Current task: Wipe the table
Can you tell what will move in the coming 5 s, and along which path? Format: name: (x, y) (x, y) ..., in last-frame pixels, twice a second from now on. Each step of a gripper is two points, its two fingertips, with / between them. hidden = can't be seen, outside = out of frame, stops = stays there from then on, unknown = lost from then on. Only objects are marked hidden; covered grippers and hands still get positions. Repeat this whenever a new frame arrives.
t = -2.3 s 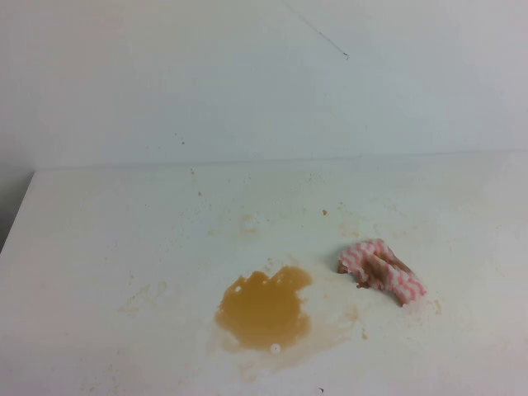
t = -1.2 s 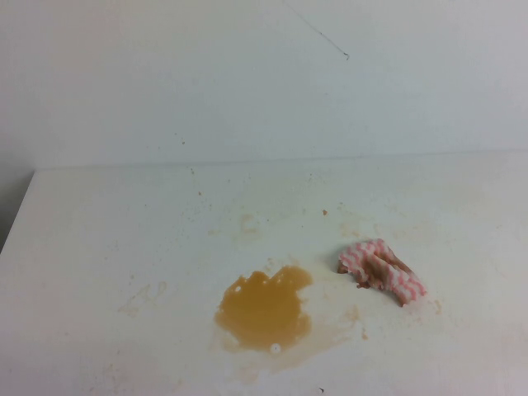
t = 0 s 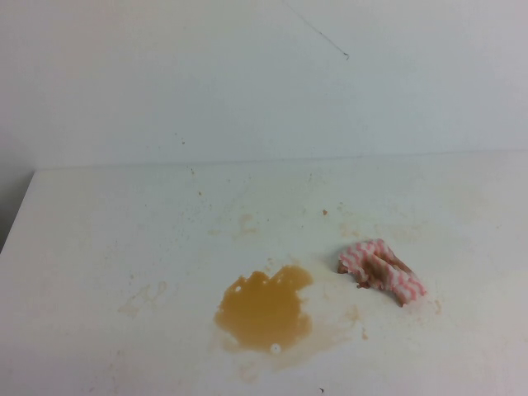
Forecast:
pink and white striped cloth: (381, 271) (381, 271) (381, 271) (381, 271) (381, 271) (374, 270) (326, 273) (278, 288) (247, 309) (216, 329) (225, 317)
black robot gripper: outside outside outside outside (380, 256)/(395, 276) (368, 266)/(384, 285) (317, 278)/(334, 295) (267, 294)/(287, 310) (233, 315)/(258, 330) (199, 336)/(228, 350) (209, 322)/(240, 335)

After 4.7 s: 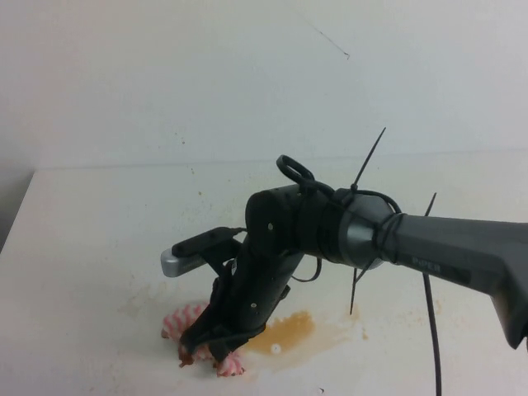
pink and white striped cloth: (203, 337) (240, 303) (285, 282) (284, 313) (255, 318) (283, 281) (297, 270) (301, 275) stops
black robot gripper: (186, 345)/(216, 358) (225, 307)/(255, 320) (271, 288)/(301, 299) (275, 319)/(300, 331) (251, 310)/(267, 331) (275, 255)/(288, 272) (333, 215)/(349, 239) (398, 191)/(418, 224) outside outside outside

